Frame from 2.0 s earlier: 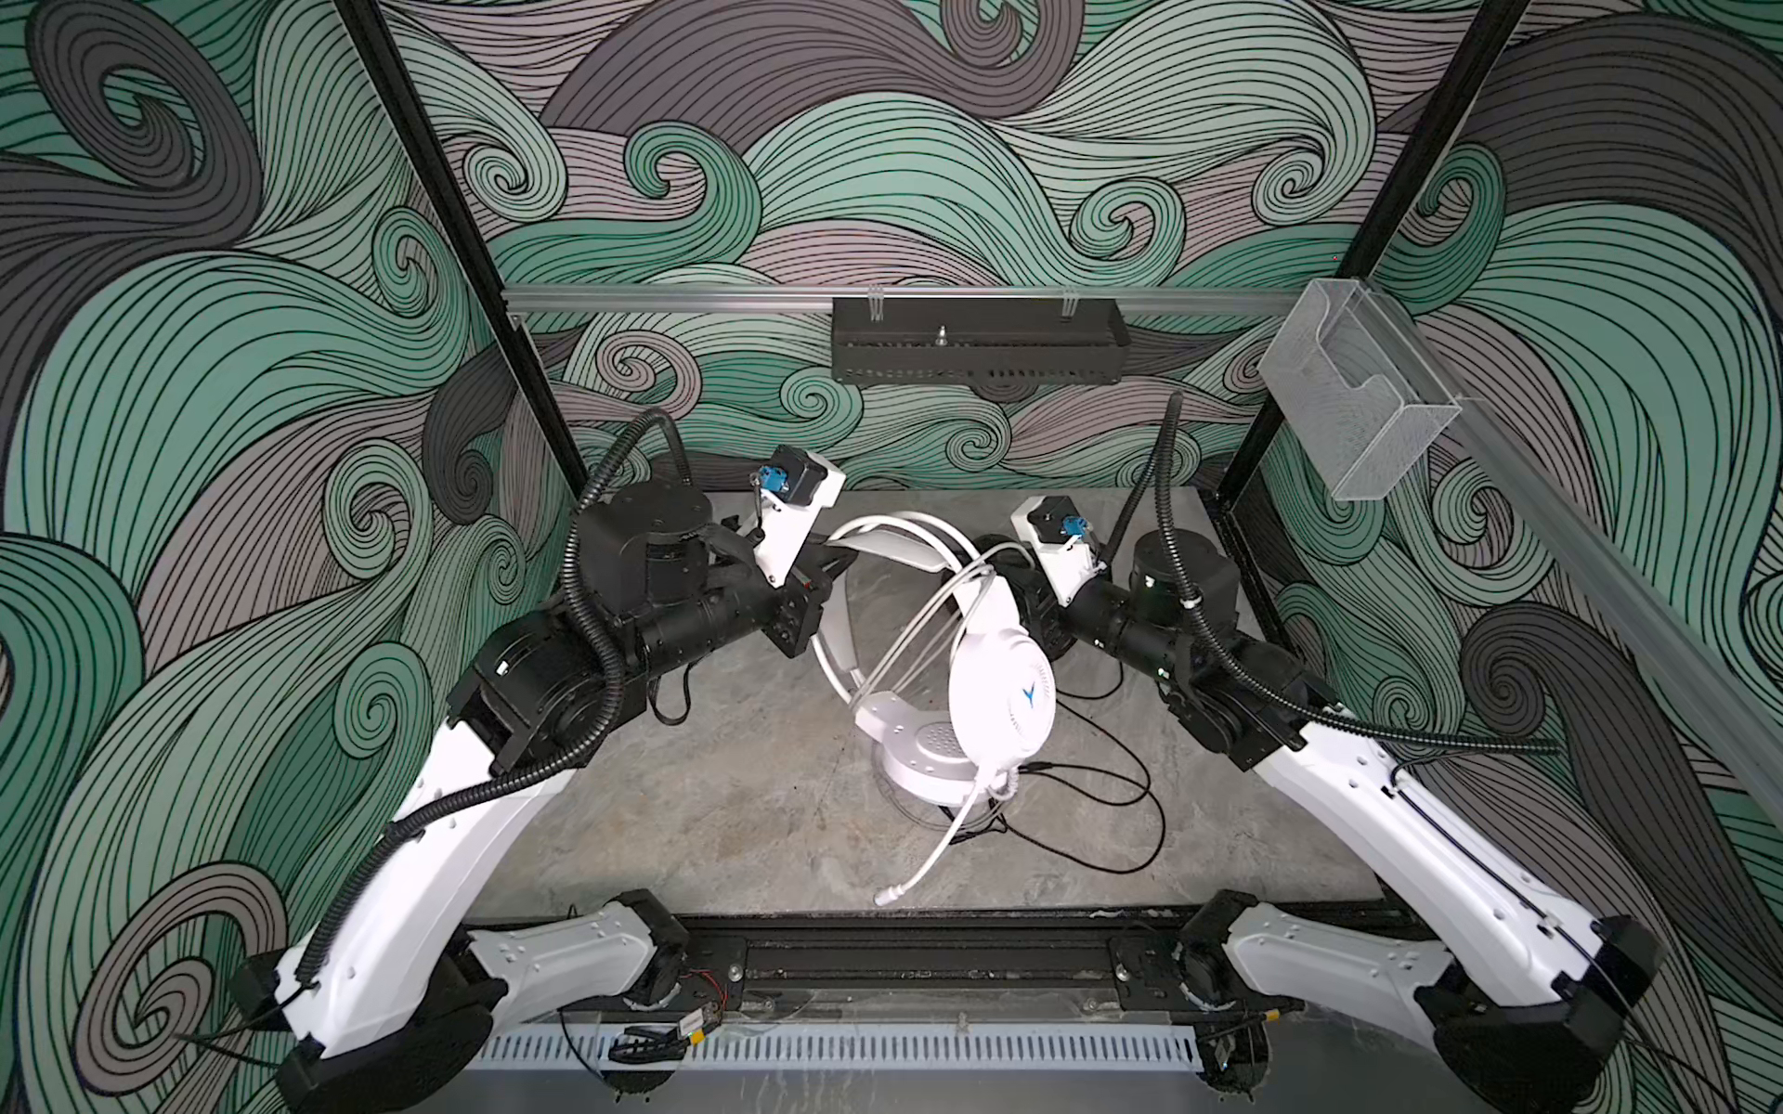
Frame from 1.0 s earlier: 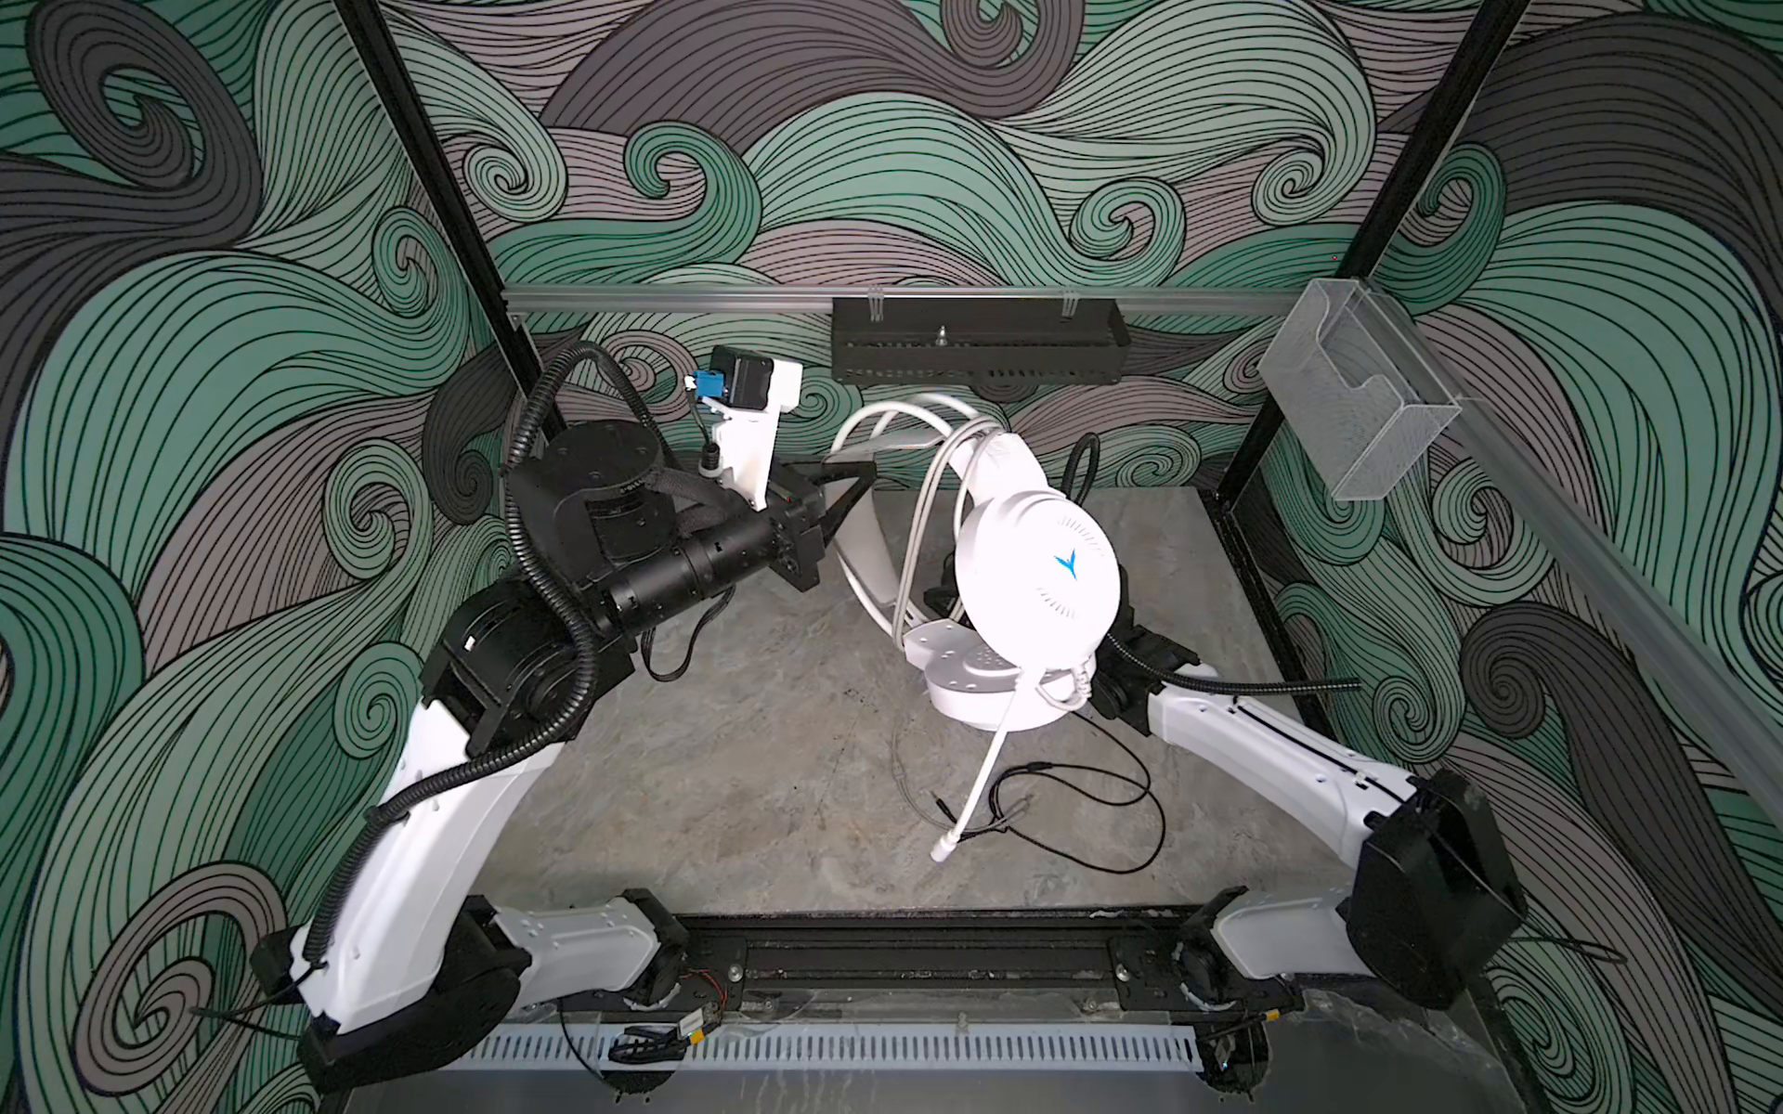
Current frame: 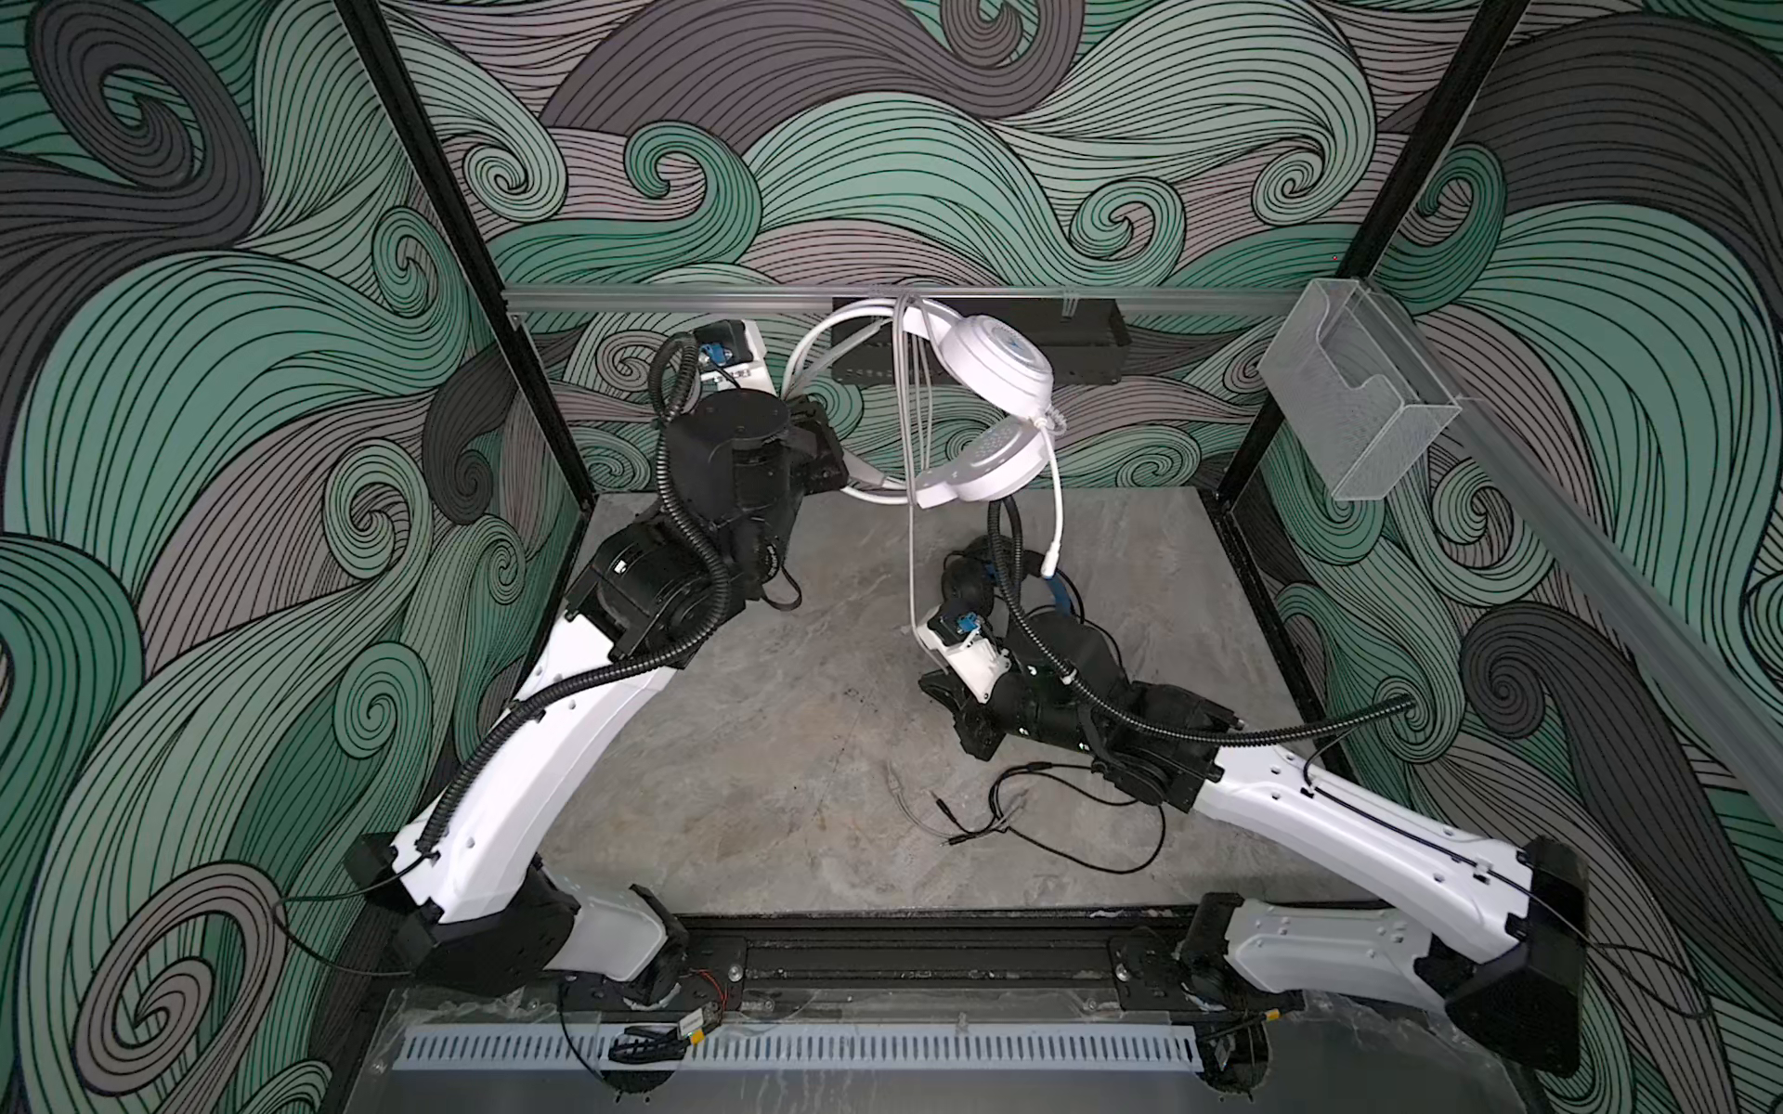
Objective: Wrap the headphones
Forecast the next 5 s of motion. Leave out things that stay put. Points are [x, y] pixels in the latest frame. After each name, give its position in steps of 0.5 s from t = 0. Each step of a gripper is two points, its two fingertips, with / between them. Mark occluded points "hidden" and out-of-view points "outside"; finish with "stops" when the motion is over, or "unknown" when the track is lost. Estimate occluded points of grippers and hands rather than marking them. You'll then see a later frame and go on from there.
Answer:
white headphones: [933, 404] [939, 443] [941, 492] [932, 525] [924, 572] [920, 627] [918, 642] [917, 668] [943, 628] [968, 579] [983, 534]
robot's left gripper: [798, 402]/[800, 402] [803, 427]/[806, 427] [817, 456]/[819, 457] [790, 450]/[792, 450] [830, 491]/[832, 492] [838, 534]/[840, 535] [829, 553]/[831, 555] [833, 569]/[835, 571] [834, 532]/[837, 534] [856, 484]/[858, 485] [860, 455]/[863, 456]
robot's right gripper: [921, 686]/[922, 685] [929, 708]/[930, 706] [940, 658]/[941, 656] [968, 636]/[969, 634] [976, 566]/[977, 563] [942, 544]/[944, 539] [993, 515]/[996, 511] [1016, 525]/[1025, 516] [986, 541]/[1002, 525] [970, 546]/[984, 532] [963, 559]/[975, 547]

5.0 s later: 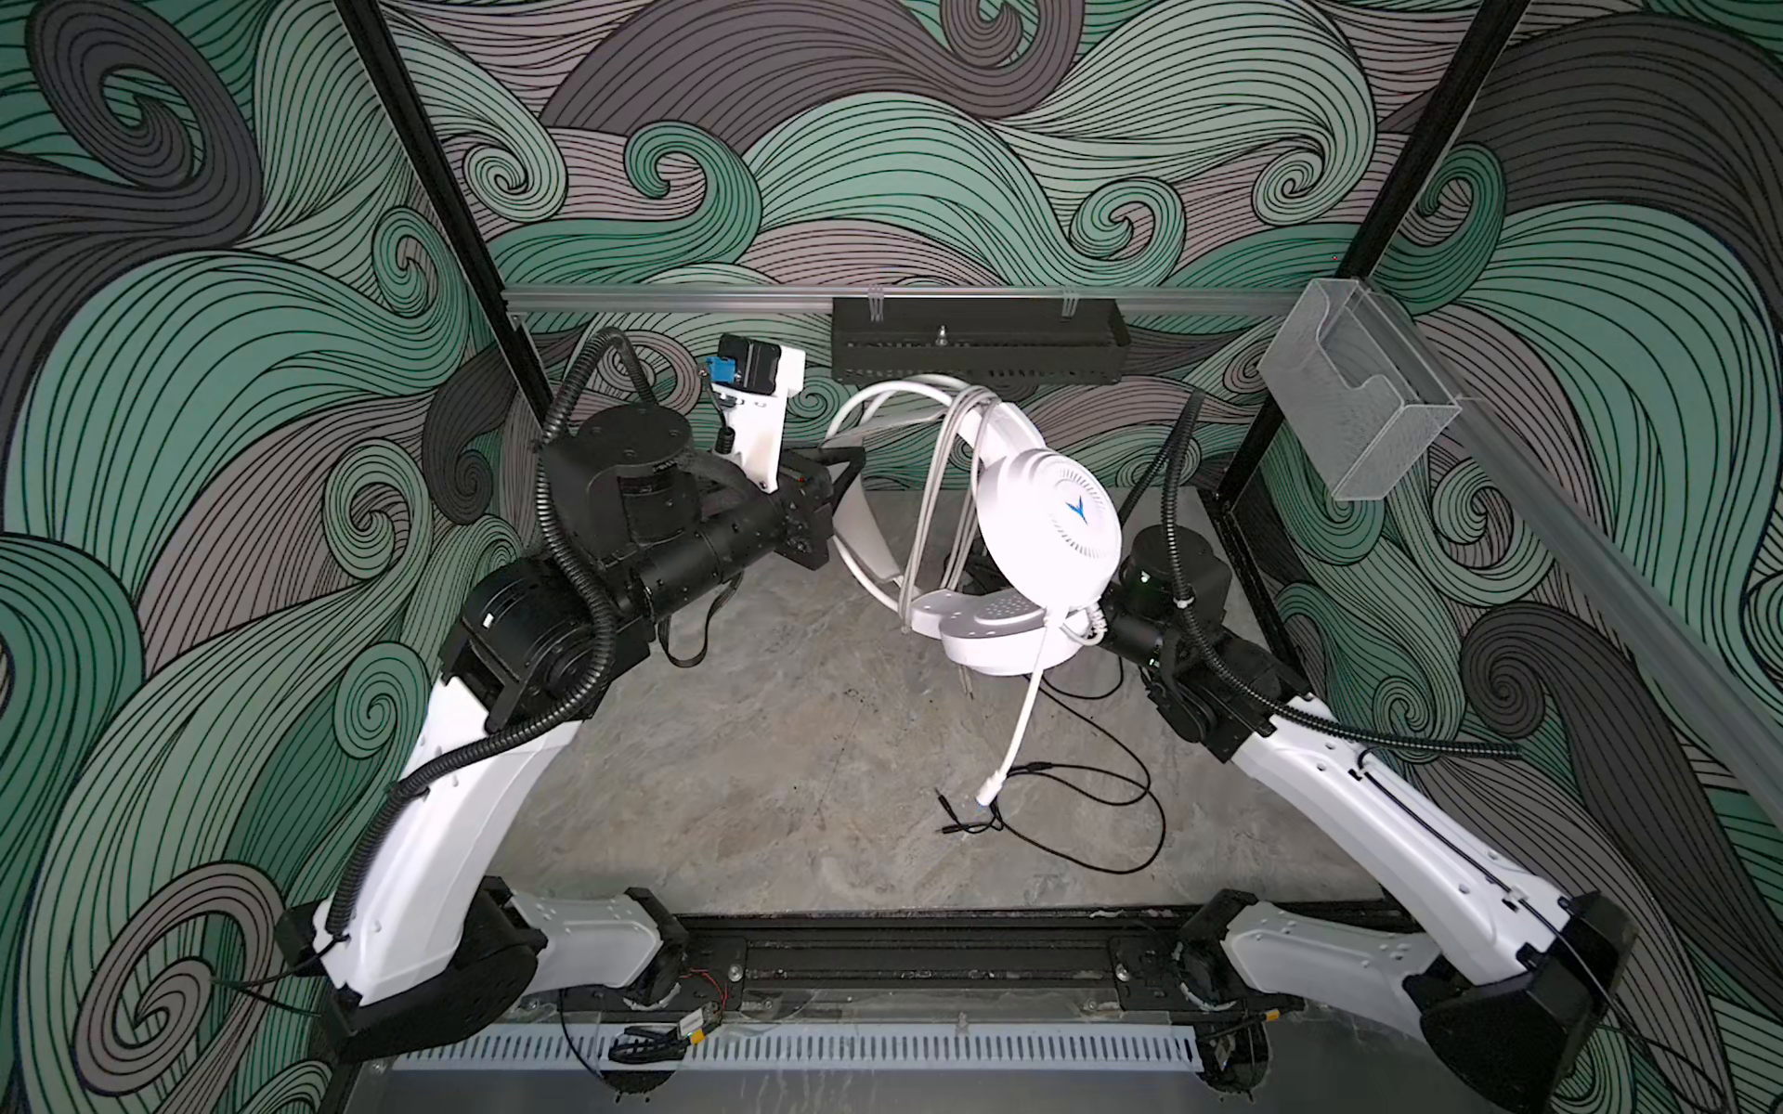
white headphones: [984, 532] [984, 526] [984, 519] [984, 513] [974, 505] [955, 485] [911, 434] [895, 473] [902, 595] [917, 680] [931, 693]
robot's left gripper: [860, 455]/[863, 456] [860, 455]/[862, 455] [860, 449]/[862, 449] [860, 444]/[863, 444] [851, 442]/[853, 442] [831, 439]/[833, 440] [764, 420]/[766, 419] [777, 461]/[780, 461] [812, 543]/[814, 544] [838, 590]/[840, 591] [850, 605]/[852, 606]
robot's right gripper: [962, 559]/[975, 547] [943, 582]/[966, 560] [915, 603]/[933, 587] [907, 651]/[920, 640] [918, 670]/[923, 666] [926, 686]/[927, 685] [937, 726]/[938, 724] [931, 742]/[932, 740] [970, 619]/[971, 617] [1001, 564]/[1002, 562] [980, 593]/[981, 592]

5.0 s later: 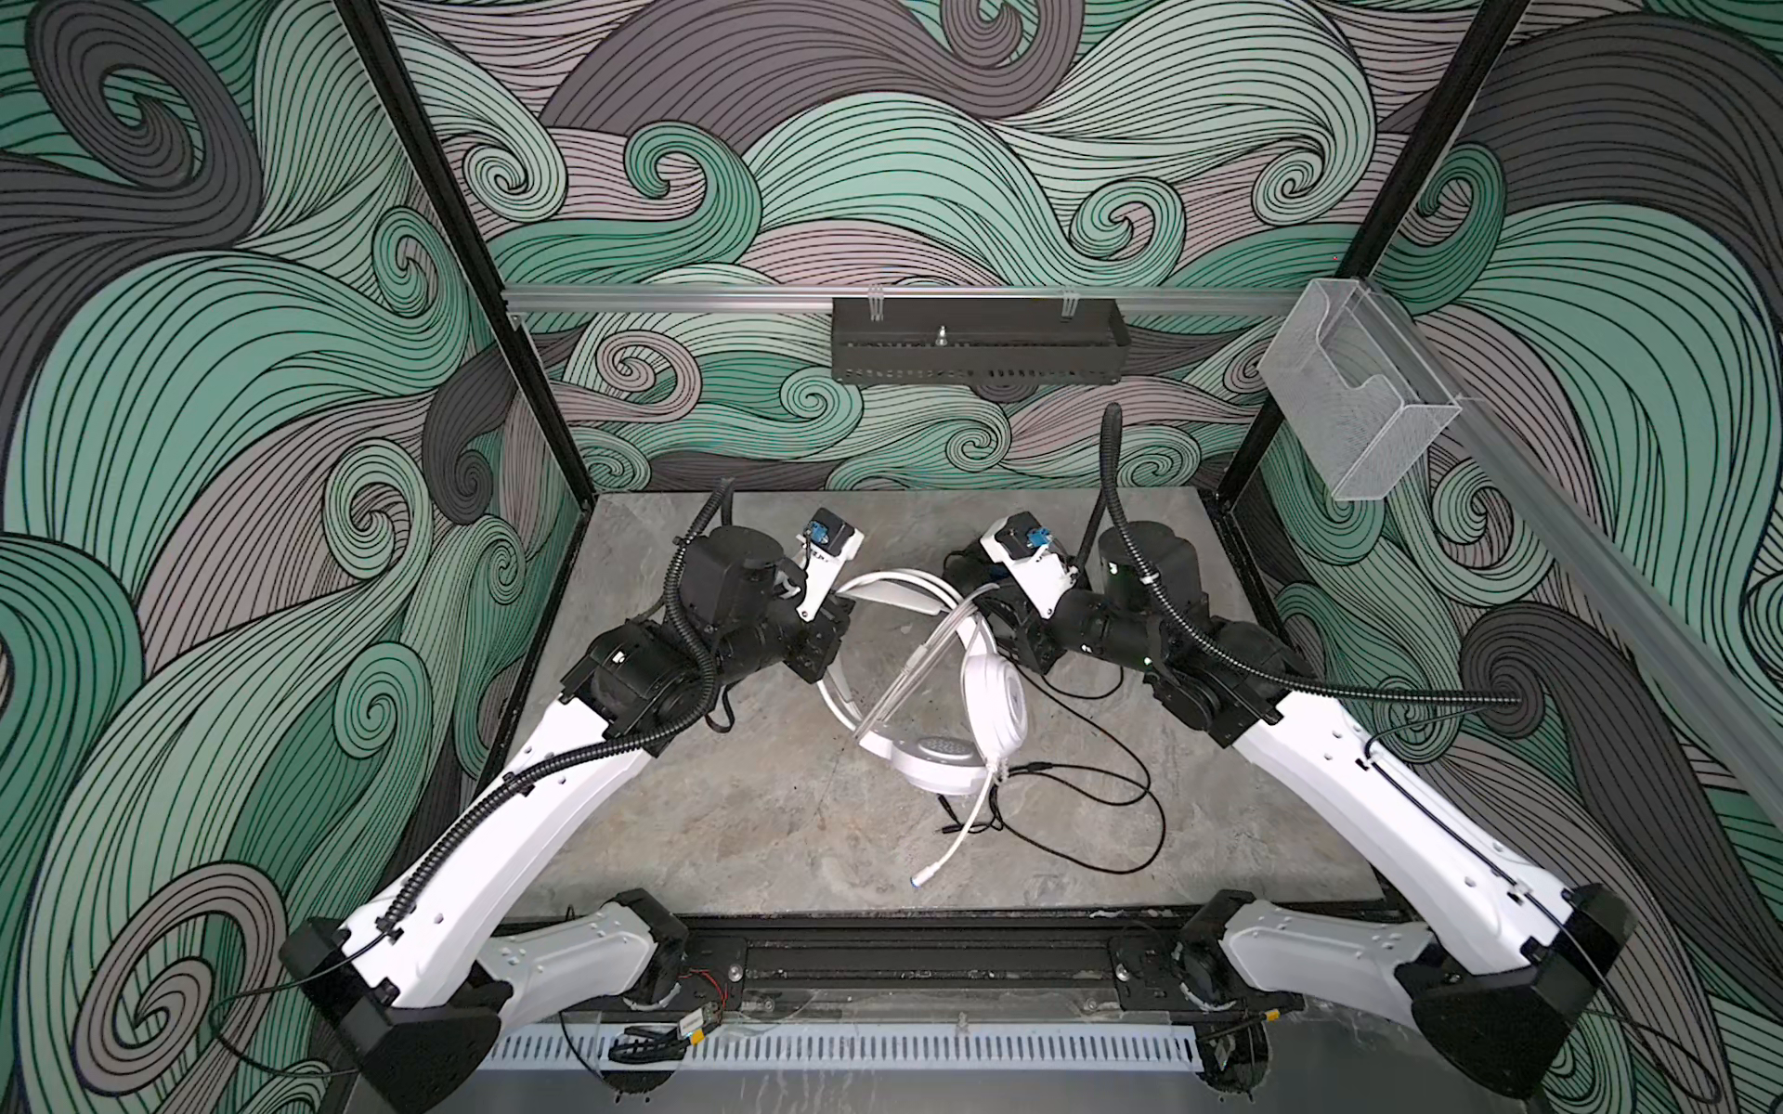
white headphones: [931, 693] [947, 685] [928, 676] [900, 680] [814, 609] [760, 574] [747, 577] stops
robot's left gripper: [850, 605]/[852, 606] [861, 593]/[863, 594] [850, 610]/[852, 611] [818, 628]/[820, 629] [733, 604]/[734, 604] [679, 581]/[681, 580] [672, 591]/[674, 591] [660, 605]/[684, 598] [627, 590]/[676, 575] [806, 624]/[858, 617] [913, 631]/[963, 621]
robot's right gripper: [980, 593]/[981, 592] [961, 613]/[965, 606] [982, 632]/[1011, 604] [1021, 640]/[1080, 618] [1055, 647]/[1128, 625] [1051, 652]/[1124, 625] [1045, 656]/[1117, 626] [1041, 656]/[1112, 625] [1036, 649]/[1107, 618] [1033, 623]/[1104, 600] [1070, 667]/[1143, 650]

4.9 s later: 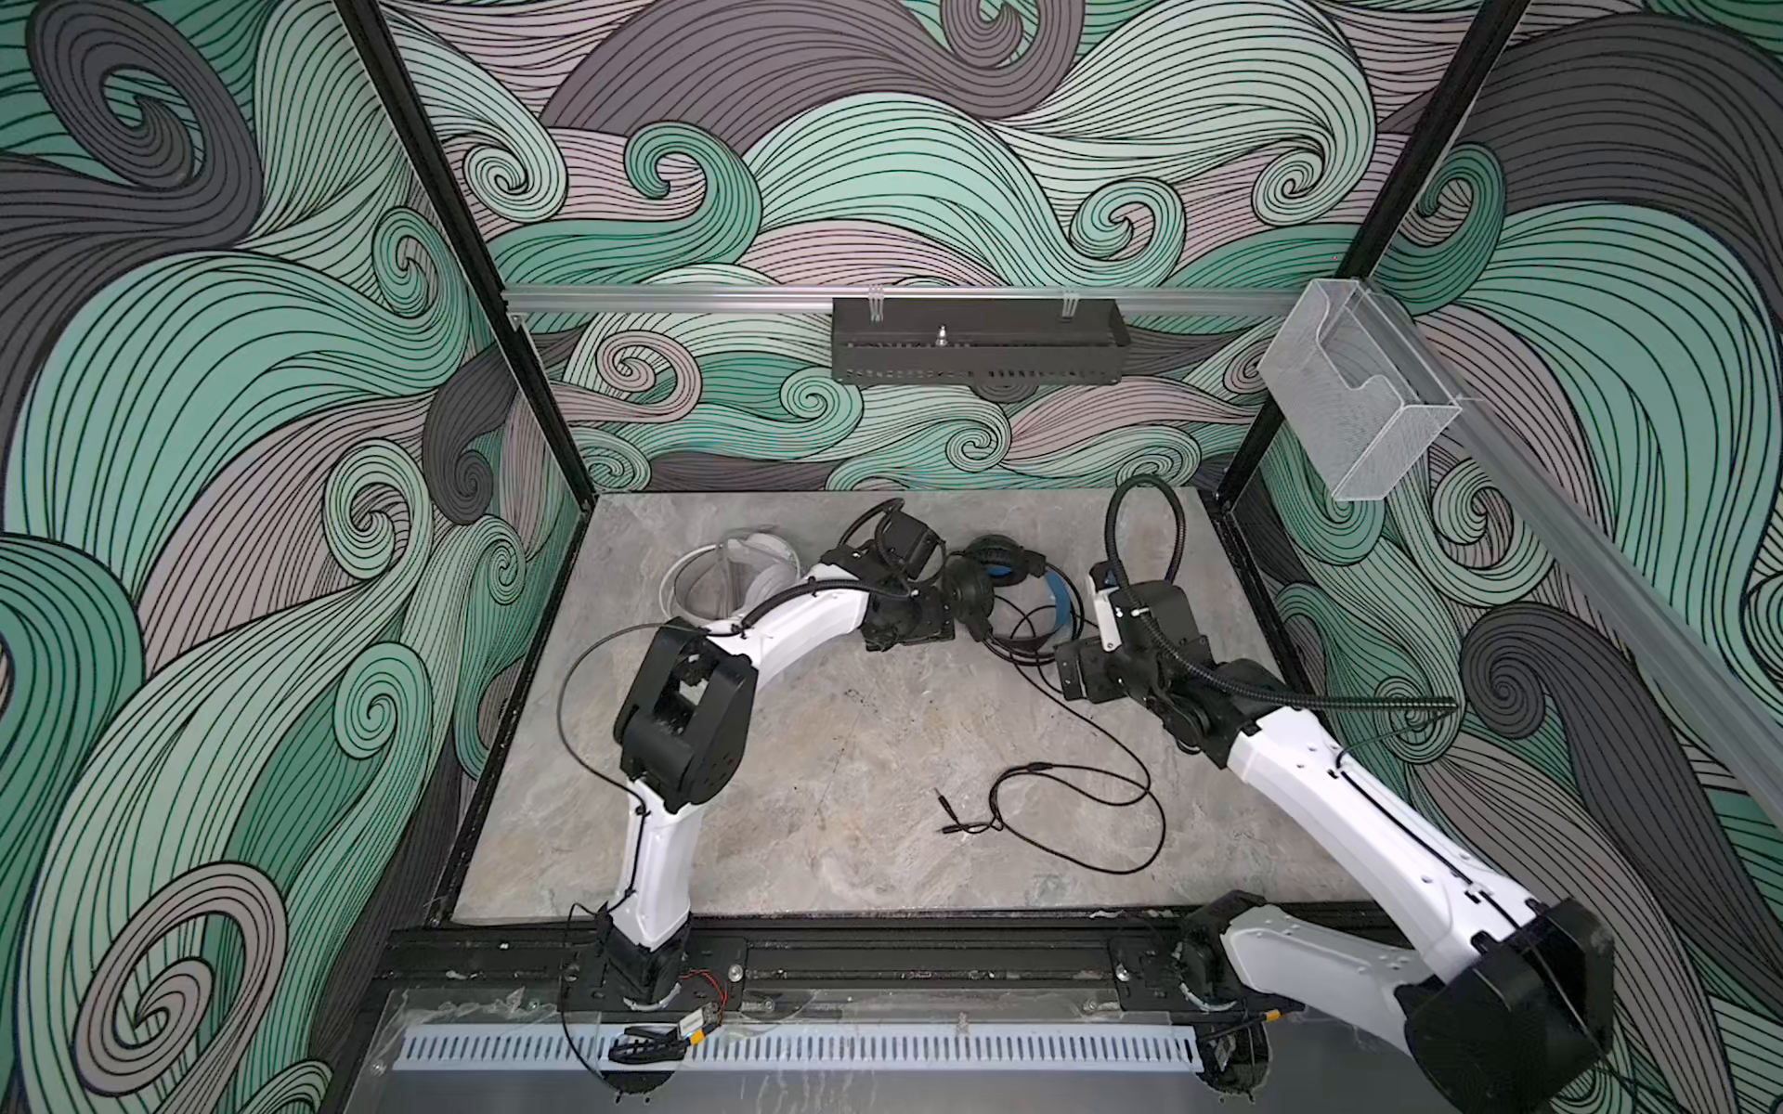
black and blue headphones: [1011, 599] [1011, 599] [1011, 599] [985, 630] [967, 651] [964, 654] [962, 665] [959, 690] [946, 698] stops
robot's left gripper: [901, 638]/[951, 631] [954, 645]/[1003, 632] [967, 643]/[996, 631] [942, 649]/[961, 644] [879, 665]/[923, 665] [885, 703]/[951, 693] [903, 716]/[947, 705] [881, 699]/[883, 700] [861, 673]/[883, 686] [837, 689]/[893, 693] [840, 738]/[901, 728]

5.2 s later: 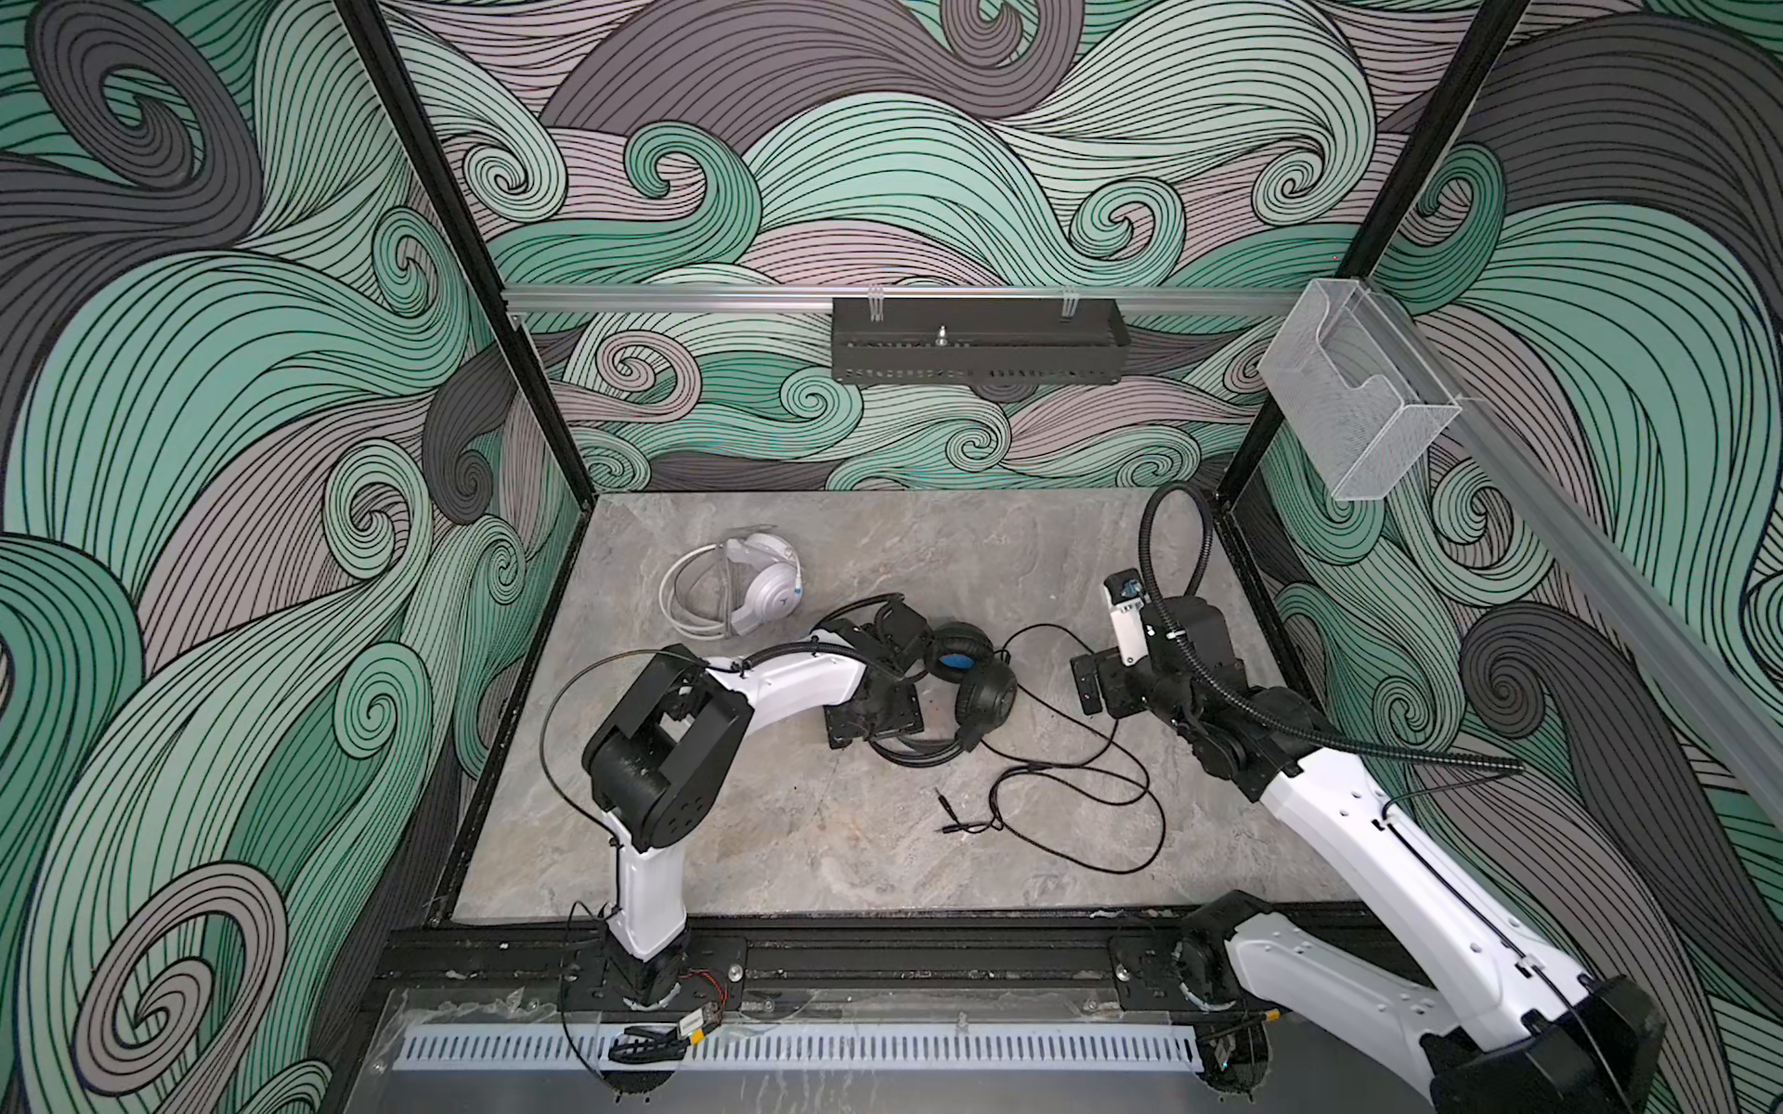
black and blue headphones: [942, 693] [936, 667] [931, 641] [925, 615] [933, 696] [958, 719] [977, 706] [996, 693] [1011, 693] [1001, 713] [956, 727]
robot's left gripper: [852, 739]/[904, 728] [865, 732]/[878, 729] [858, 652]/[860, 653] [829, 557]/[831, 558] [869, 611]/[870, 613] [904, 621]/[906, 623] [911, 621]/[912, 623] [880, 615]/[929, 666] [795, 665]/[859, 684] [726, 673]/[788, 660] [751, 669]/[812, 654]
robot's right gripper: [1076, 662]/[1149, 639] [1077, 661]/[1151, 638] [1059, 688]/[1124, 654] [1043, 674]/[1098, 625] [1018, 622]/[1070, 587] [961, 653]/[998, 626] [961, 658]/[977, 644] [976, 650]/[993, 636] [959, 632]/[979, 608] [925, 702]/[939, 673] [902, 758]/[933, 701]

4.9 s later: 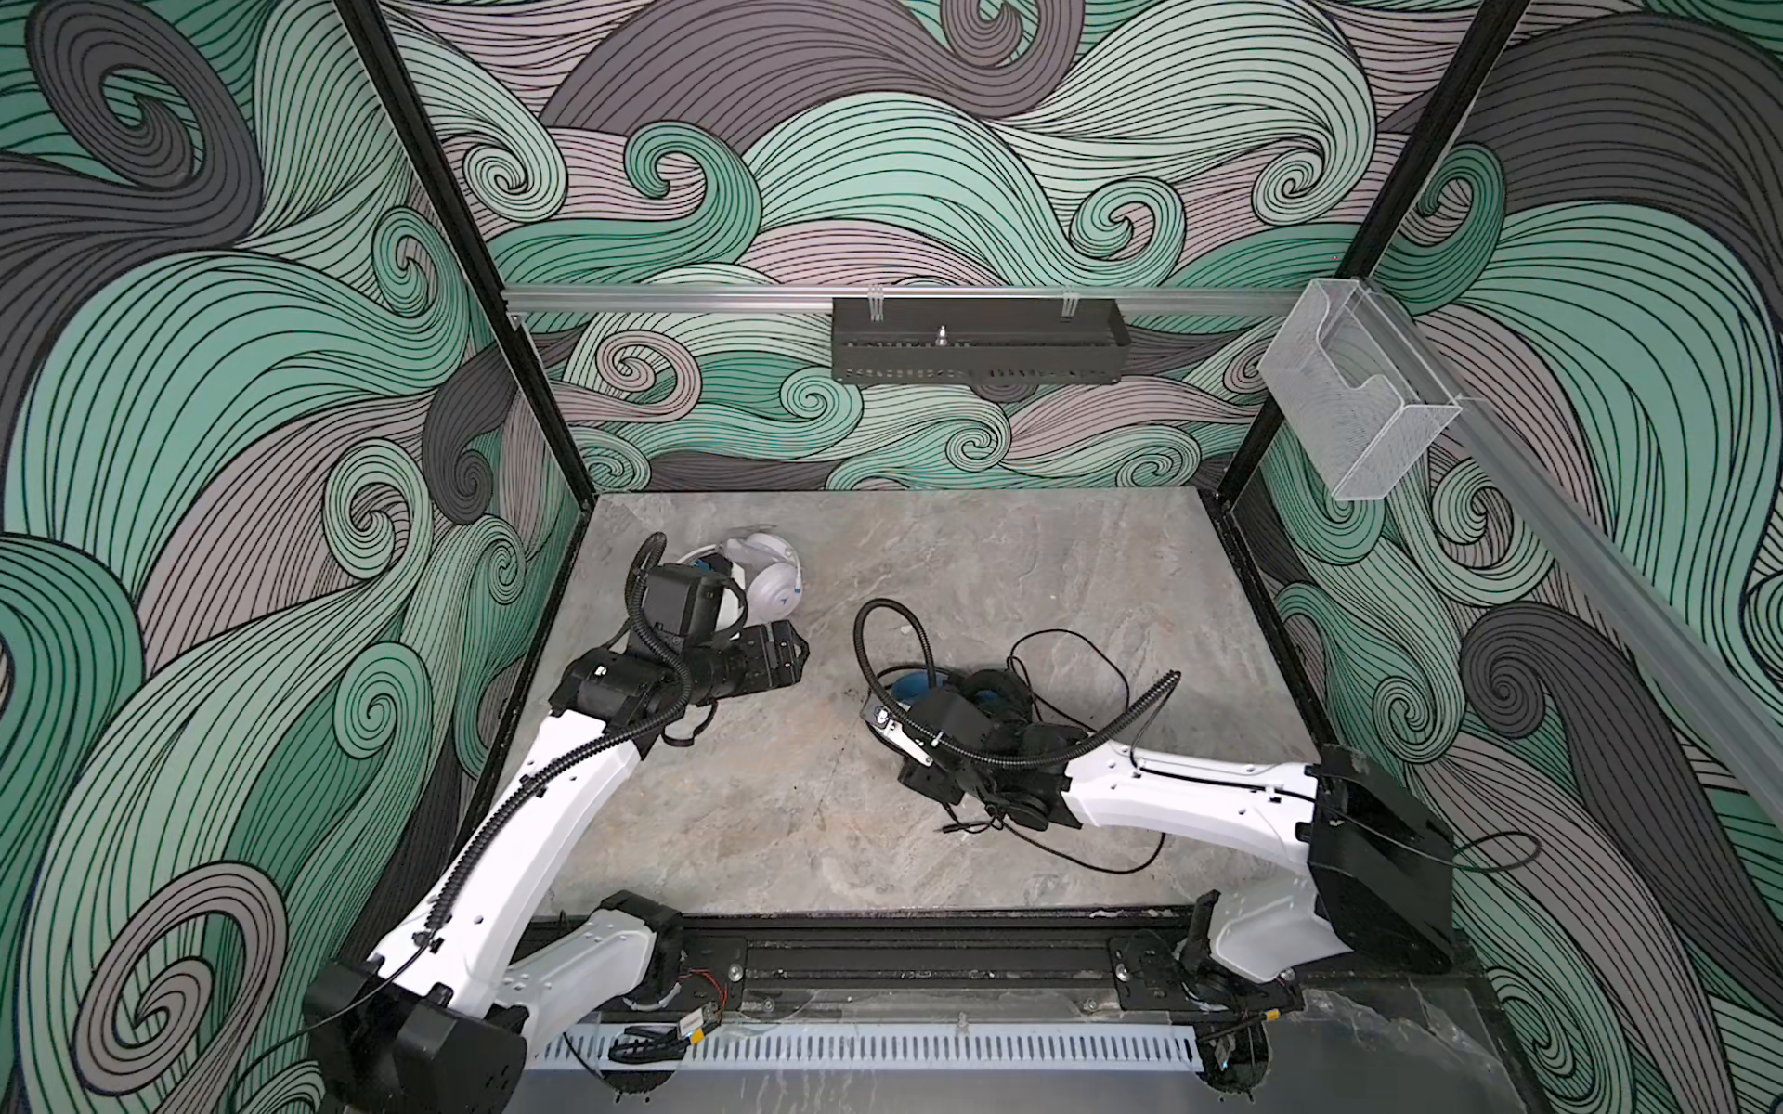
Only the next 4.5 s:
black and blue headphones: [961, 724] [936, 738] [936, 738] [936, 738] [936, 736] [936, 709] [919, 662] [898, 631] [892, 582] [894, 571]
robot's left gripper: [746, 664]/[806, 650] [797, 712]/[860, 693] [831, 755]/[890, 743] [853, 741]/[873, 740] [856, 736]/[860, 736] [862, 655]/[864, 656] [841, 578]/[843, 580] [824, 548]/[826, 550] [789, 491]/[792, 492] [786, 498]/[789, 499]
robot's right gripper: [908, 758]/[934, 708] [912, 742]/[955, 679] [955, 704]/[1012, 647] [969, 698]/[1027, 644] [989, 695]/[1050, 644] [1018, 681]/[1084, 631] [1006, 695]/[1058, 624] [994, 710]/[1035, 633] [973, 749]/[1005, 681] [949, 758]/[973, 699]

